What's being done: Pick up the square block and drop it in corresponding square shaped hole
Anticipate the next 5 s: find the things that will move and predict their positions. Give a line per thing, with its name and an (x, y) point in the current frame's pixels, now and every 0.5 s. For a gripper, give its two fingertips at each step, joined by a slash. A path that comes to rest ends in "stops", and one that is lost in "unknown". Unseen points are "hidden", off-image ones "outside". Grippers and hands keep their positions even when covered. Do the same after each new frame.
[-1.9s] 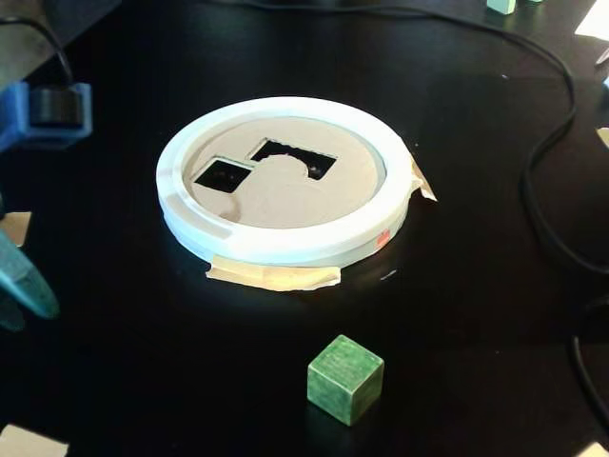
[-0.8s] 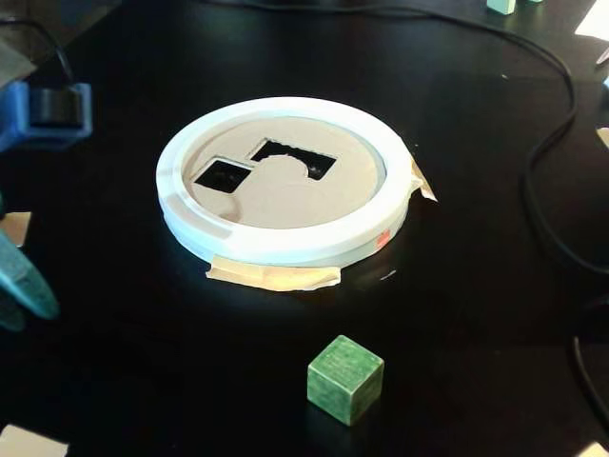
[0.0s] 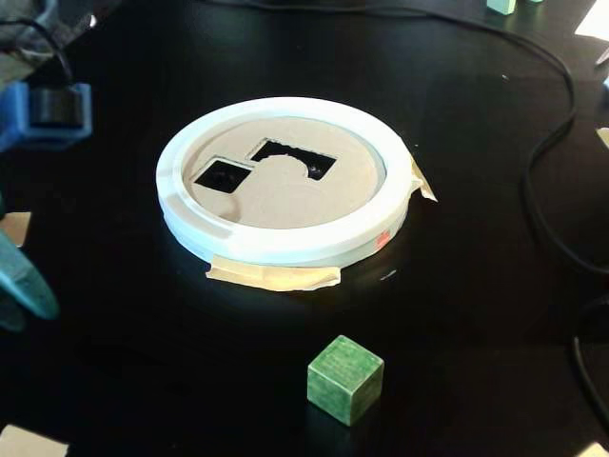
green wooden cube: (345, 379) (345, 379) (345, 379) (345, 379) (345, 379) (345, 379) (345, 379) (326, 367) (288, 295) (245, 176) (222, 30)
gripper: (32, 338)/(67, 335) (32, 338)/(67, 334) (31, 264)/(46, 226) (87, 178)/(140, 140) (253, 242)/(341, 251) (305, 327)/(395, 358) (305, 370)/(393, 411) (307, 373)/(355, 396) (288, 366)/(319, 383) (246, 145)/(278, 148) outside

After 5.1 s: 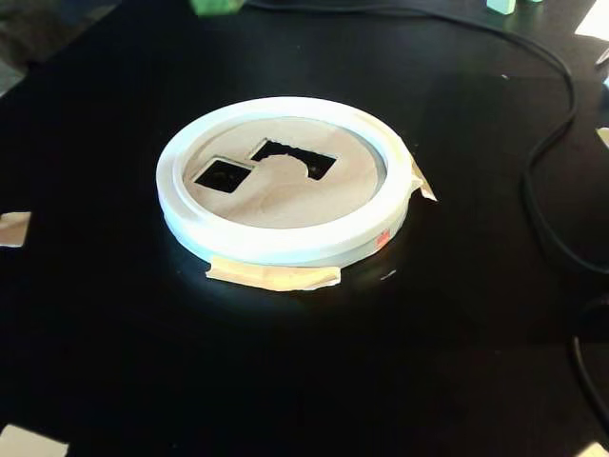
green wooden cube: (217, 1) (215, 76) (215, 136) (217, 157) (223, 167) (223, 167) (223, 167) (223, 167) (224, 166) (227, 165) (229, 165)
gripper: outside (173, 108)/(202, 110) (202, 153)/(230, 156) (198, 166)/(256, 175) (176, 141)/(252, 147) (172, 115)/(251, 119) (205, 151)/(284, 156) (206, 149)/(284, 151) (207, 164)/(284, 168) (217, 164)/(294, 164) (228, 184)/(303, 185)

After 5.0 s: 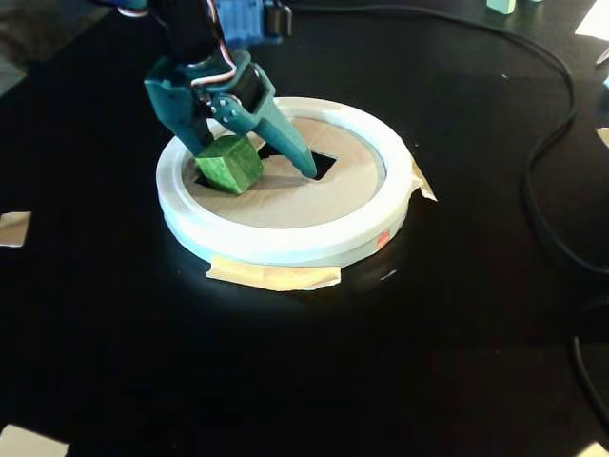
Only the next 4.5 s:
gripper: (228, 184)/(303, 185) (203, 143)/(282, 142) (192, 114)/(273, 110) (213, 149)/(291, 147) (225, 170)/(303, 167) (214, 142)/(293, 136) (135, 161)/(219, 158) (86, 282)/(116, 255) (90, 310)/(116, 284) (90, 311)/(116, 285)

